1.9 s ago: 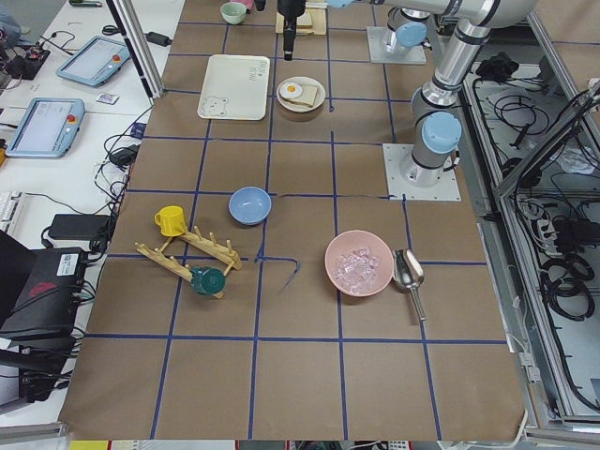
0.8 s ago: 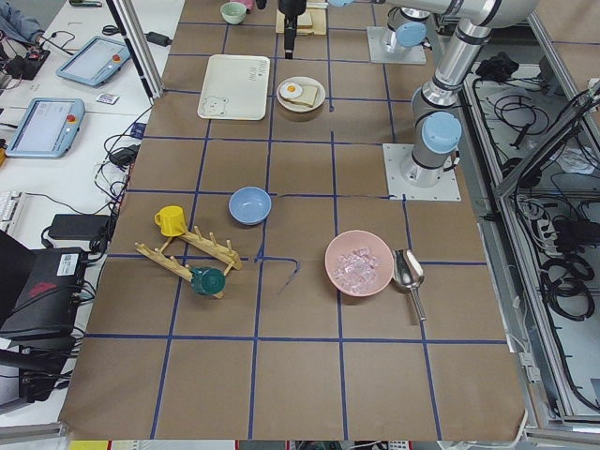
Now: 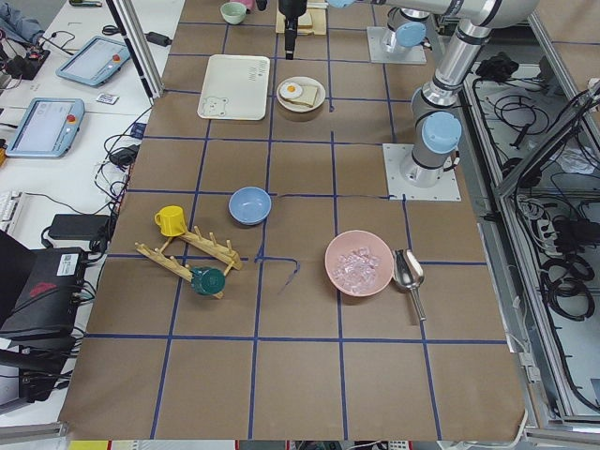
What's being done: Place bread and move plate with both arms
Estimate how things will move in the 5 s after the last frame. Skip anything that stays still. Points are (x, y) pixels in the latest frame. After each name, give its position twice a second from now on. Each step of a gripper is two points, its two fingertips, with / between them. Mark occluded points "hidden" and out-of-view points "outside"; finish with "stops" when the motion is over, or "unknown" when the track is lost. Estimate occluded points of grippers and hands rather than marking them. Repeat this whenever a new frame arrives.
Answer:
robot's right gripper: outside outside outside outside outside (288, 13)/(293, 2) (288, 22)/(293, 10) (290, 25)/(295, 14) (292, 25)/(295, 19) (293, 24)/(294, 21) (291, 20)/(292, 17)

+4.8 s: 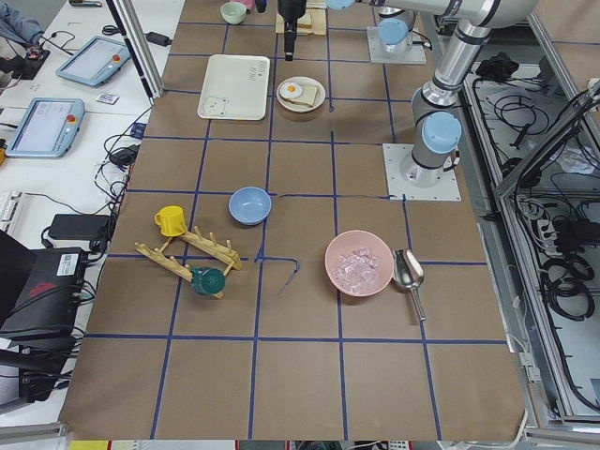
bread slice: (299, 20) (300, 13) (302, 6) (301, 25) (299, 51) (297, 77) (301, 82) (299, 85) (297, 88) stops
robot's right gripper: (292, 22)/(293, 19) (289, 8)/(290, 6) (284, 5)/(285, 3) (281, 27)/(283, 25) (287, 53)/(289, 51) (288, 69)/(290, 67) (291, 77)/(293, 75) (283, 79)/(292, 71) (278, 71)/(291, 59) (272, 37)/(281, 25) outside

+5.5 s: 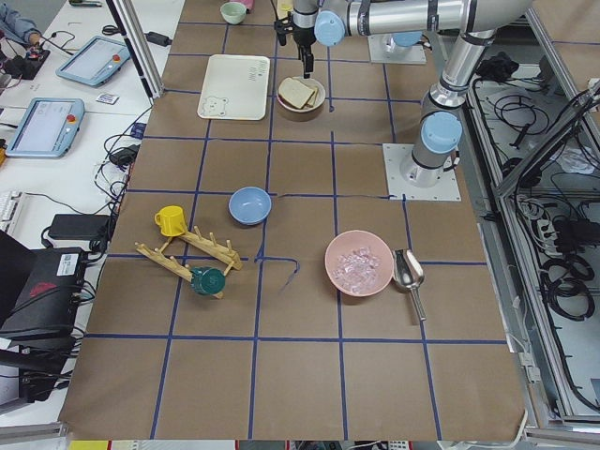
bread slice: (295, 92) (295, 92) (295, 92) (295, 92) (295, 92) (295, 92) (294, 91) (291, 87) (288, 82) (285, 78) (271, 73)
round cream plate: (301, 94) (301, 94) (301, 94) (301, 94) (301, 94) (301, 94) (300, 93) (297, 90) (294, 85) (292, 80) (277, 75)
robot's left gripper: (305, 75)/(300, 58) (315, 94)/(307, 79) (316, 107)/(306, 93) (316, 115)/(305, 101) (319, 119)/(308, 107) (318, 120)/(309, 109) (312, 110)/(311, 109) (311, 106)/(310, 105) (308, 102)/(308, 101) (306, 96)/(306, 95) (292, 84)/(292, 83)

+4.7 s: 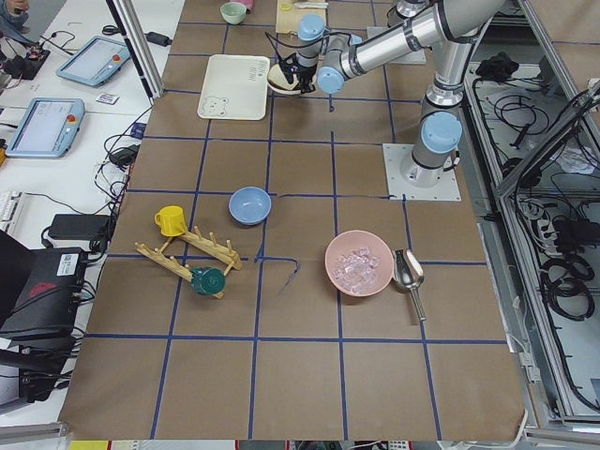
bread slice: (284, 76) (262, 71) (241, 67) (234, 70) (232, 74) (229, 79) stops
round cream plate: (291, 78) (269, 73) (247, 68) (241, 70) (238, 75) (235, 80) stops
robot's left gripper: (303, 93)/(303, 92) (281, 79)/(280, 78) (260, 82)/(259, 81) (250, 89)/(249, 88) (248, 93)/(247, 92) (249, 94)/(248, 93) (249, 95)/(241, 84) (249, 93)/(239, 75) (262, 83)/(255, 64) (287, 63)/(285, 46) (285, 58)/(286, 40)

